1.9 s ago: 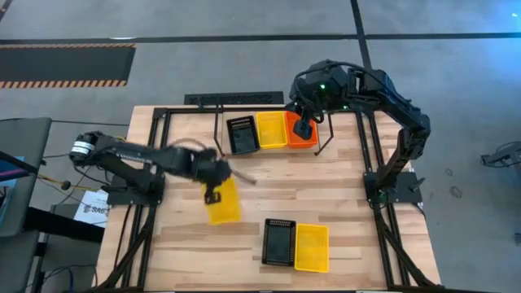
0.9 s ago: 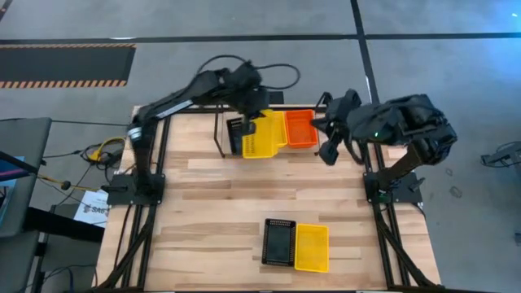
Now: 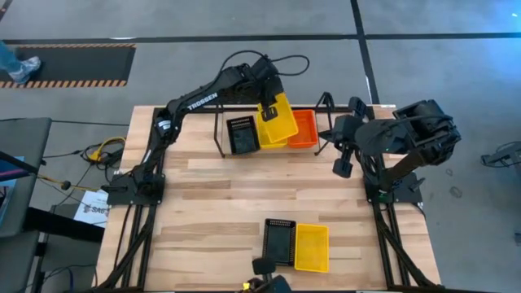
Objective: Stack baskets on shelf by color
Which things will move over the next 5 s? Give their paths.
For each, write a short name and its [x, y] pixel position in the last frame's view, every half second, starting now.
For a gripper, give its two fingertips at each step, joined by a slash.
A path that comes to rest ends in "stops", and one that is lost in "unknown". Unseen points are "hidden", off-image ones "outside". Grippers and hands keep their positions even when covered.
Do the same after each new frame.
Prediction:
yellow plastic basket: [278, 117] [271, 123] [265, 128] [264, 131] [264, 134] stops
robot's left gripper: [277, 101]/[277, 101] [267, 104]/[267, 104] [260, 112]/[260, 112] [263, 114]/[263, 114] [265, 116]/[265, 117] [259, 105]/[260, 112] [259, 135]/[260, 140] [261, 169]/[260, 176] [272, 179]/[270, 186] [269, 210]/[267, 218] [276, 221]/[273, 229]
robot's right gripper: [320, 135]/[320, 135] [319, 136]/[320, 136] [319, 136]/[319, 136] [319, 136]/[320, 136] [319, 136]/[319, 136] [319, 136]/[320, 135] [319, 132]/[319, 131] [322, 123]/[322, 123] [324, 115]/[324, 115] [321, 107]/[321, 106] [319, 126]/[319, 125]

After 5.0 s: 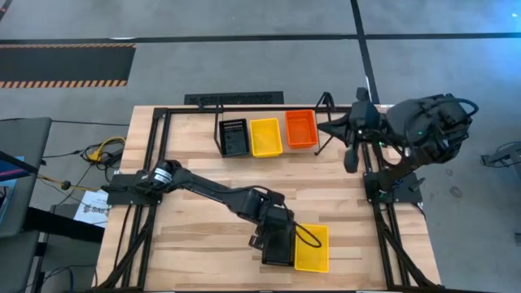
black plastic basket: [278, 243] [278, 243] [278, 243] [278, 243] [278, 243] [278, 243] [274, 227] [263, 186] [250, 129] [234, 117] [234, 134]
robot's left gripper: [276, 221]/[273, 229] [285, 207]/[284, 215] [285, 198]/[286, 206] [277, 200]/[277, 207] [274, 213]/[273, 220] [273, 216]/[272, 223] [270, 215]/[270, 215] [255, 170]/[255, 170] [235, 111]/[235, 111] [221, 103]/[221, 103] [222, 122]/[222, 122]
robot's right gripper: [319, 126]/[319, 125] [330, 139]/[330, 138] [334, 141]/[334, 140] [334, 141]/[334, 140] [334, 141]/[334, 140] [334, 141]/[334, 140] [334, 141]/[334, 140] [335, 144]/[335, 143] [334, 140]/[334, 139] [329, 119]/[329, 118] [326, 111]/[326, 110]

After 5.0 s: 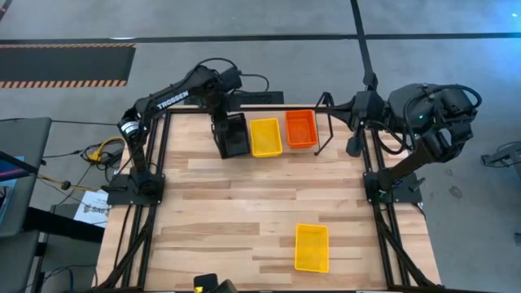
robot's left gripper: [222, 122]/[222, 122] [223, 120]/[223, 120] [221, 120]/[221, 120] [221, 118]/[221, 119] [219, 108]/[220, 112] [227, 113]/[228, 117] [232, 117]/[232, 118] [234, 120]/[234, 122] [240, 114]/[240, 115] [243, 115]/[243, 115] [232, 124]/[232, 124]
robot's right gripper: [326, 111]/[326, 110] [326, 111]/[326, 111] [326, 111]/[326, 111] [326, 111]/[327, 111] [327, 113]/[328, 112] [327, 113]/[328, 112] [327, 113]/[328, 112] [327, 113]/[328, 112] [331, 114]/[331, 114] [329, 112]/[329, 112] [310, 137]/[310, 135]

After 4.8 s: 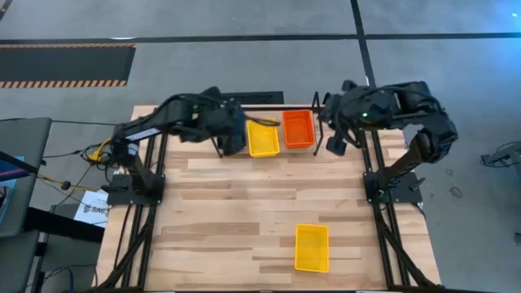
yellow plastic basket: [312, 247] [312, 247] [312, 247] [312, 248] [311, 248] [311, 249] [309, 245] [299, 210] [289, 150] [280, 124] [277, 120]
robot's left gripper: [235, 116]/[235, 116] [230, 144]/[230, 144] [225, 168]/[225, 168] [223, 172]/[223, 172] [223, 175]/[223, 175] [223, 177]/[223, 177] [223, 177]/[223, 177] [223, 177]/[223, 177] [224, 178]/[224, 178] [224, 177]/[224, 177] [224, 167]/[224, 167]
robot's right gripper: [318, 119]/[318, 118] [303, 176]/[303, 173] [326, 206]/[327, 203] [314, 227]/[316, 222] [312, 236]/[315, 224] [309, 237]/[312, 227] [310, 228]/[311, 224] [296, 205]/[296, 205] [286, 126]/[286, 126] [272, 100]/[272, 100] [270, 106]/[270, 106]

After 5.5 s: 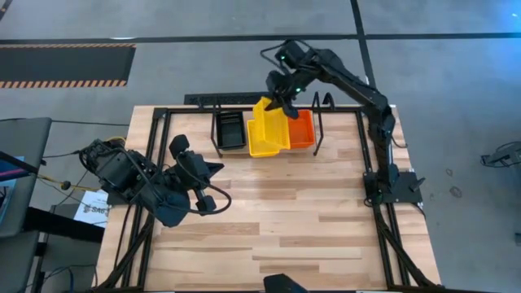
yellow plastic basket: [271, 125] [272, 124] [273, 122] [272, 128] [271, 134] [269, 135] stops
robot's right gripper: [266, 109]/[266, 109] [262, 117]/[262, 117] [266, 115]/[266, 115] [271, 111]/[271, 111] [265, 123]/[265, 123] [266, 124]/[266, 124] [264, 120]/[263, 118] [261, 115]/[261, 110] [265, 115]/[265, 115] [264, 127]/[263, 127] [262, 128]/[262, 128]

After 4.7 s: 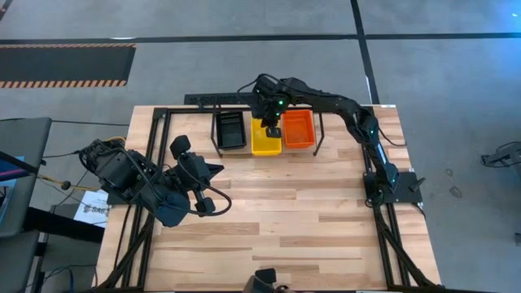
robot's left gripper: [223, 167]/[223, 167] [223, 167]/[223, 167] [223, 167]/[223, 167] [223, 167]/[223, 167] [223, 167]/[223, 167] [223, 166]/[223, 166] [223, 166]/[223, 166] [223, 166]/[223, 166] [223, 166]/[223, 166] [225, 159]/[225, 159] [224, 116]/[224, 116]
robot's right gripper: [261, 128]/[261, 128] [262, 123]/[262, 123] [264, 126]/[264, 126] [261, 119]/[261, 119] [263, 118]/[263, 118] [267, 142]/[267, 142] [276, 146]/[276, 146] [272, 136]/[272, 136] [253, 131]/[253, 131] [252, 135]/[252, 135] [303, 106]/[303, 106]

